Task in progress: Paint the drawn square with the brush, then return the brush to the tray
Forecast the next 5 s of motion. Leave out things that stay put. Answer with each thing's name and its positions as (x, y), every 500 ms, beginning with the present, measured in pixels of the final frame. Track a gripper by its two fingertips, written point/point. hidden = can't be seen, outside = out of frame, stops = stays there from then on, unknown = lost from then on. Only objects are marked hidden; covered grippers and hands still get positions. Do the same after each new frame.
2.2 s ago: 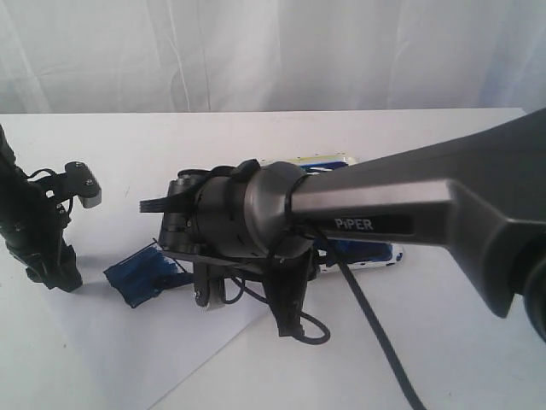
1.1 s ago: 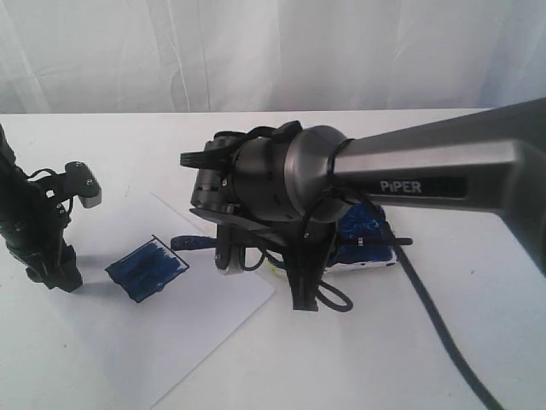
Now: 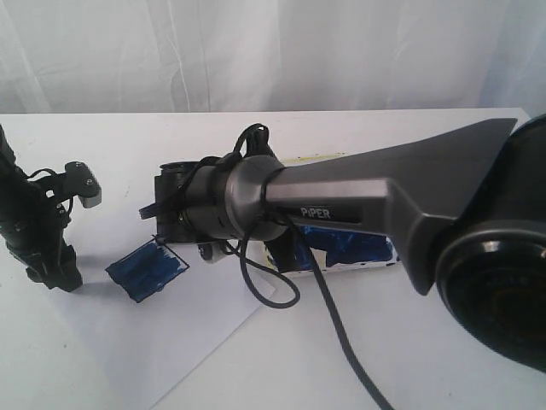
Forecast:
black paintbrush: (253, 230) (247, 231) (255, 237) (247, 243) (252, 249) (256, 254) (259, 258) (255, 259) (255, 266) stops
white paper with blue square: (146, 290) (146, 290) (146, 290) (142, 296) (139, 299) (137, 303) (134, 307) (124, 317) (124, 317) (128, 312) (132, 309)
robot's right gripper: (331, 180)/(330, 171) (323, 178)/(322, 169) (330, 185)/(329, 176) (322, 186)/(320, 177) (326, 192)/(325, 183) (340, 189)/(339, 179) (333, 206)/(332, 197) (329, 208)/(327, 198) (325, 219)/(324, 209) (327, 219)/(326, 209) (346, 219)/(346, 209)

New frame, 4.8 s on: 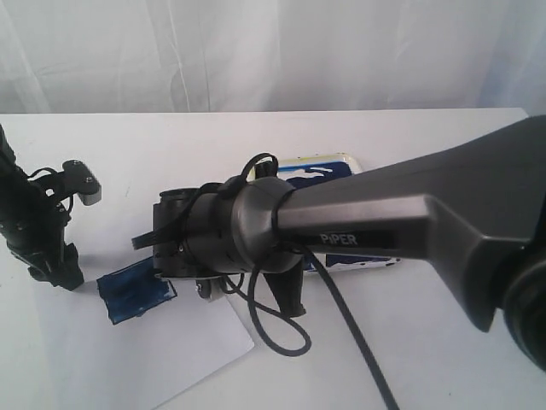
black paintbrush: (256, 267) (261, 270) (265, 272) (269, 273) (271, 283) (272, 285) (274, 281) (275, 278) (267, 269) (285, 256) (359, 242)
robot's right gripper: (330, 217)/(330, 207) (348, 223)/(348, 213) (344, 220)/(343, 210) (345, 232)/(344, 222) (341, 236)/(339, 226) (342, 236)/(341, 226) (354, 225)/(353, 215) (348, 212)/(347, 202) (348, 221)/(347, 211) (350, 203)/(350, 193) (427, 228)/(432, 220)

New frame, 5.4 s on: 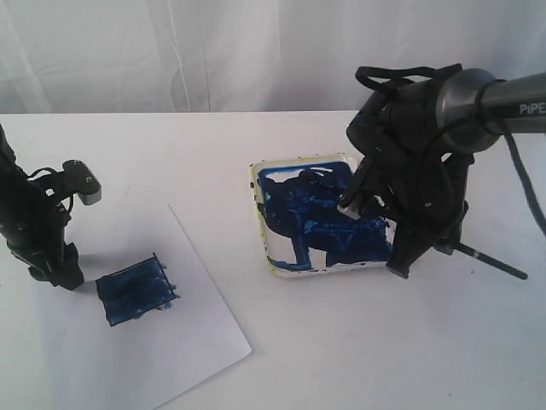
black paintbrush: (418, 231) (411, 251) (408, 255) stops
robot's left gripper: (58, 261)/(77, 288) (58, 261)/(77, 288) (57, 257)/(77, 284) (46, 187)/(77, 201) outside outside outside outside outside outside outside
robot's right gripper: (469, 236)/(475, 229) (451, 264)/(462, 249) (436, 251)/(467, 220) (430, 191)/(438, 187) (501, 219)/(501, 219) (525, 219)/(525, 219) outside outside outside outside outside

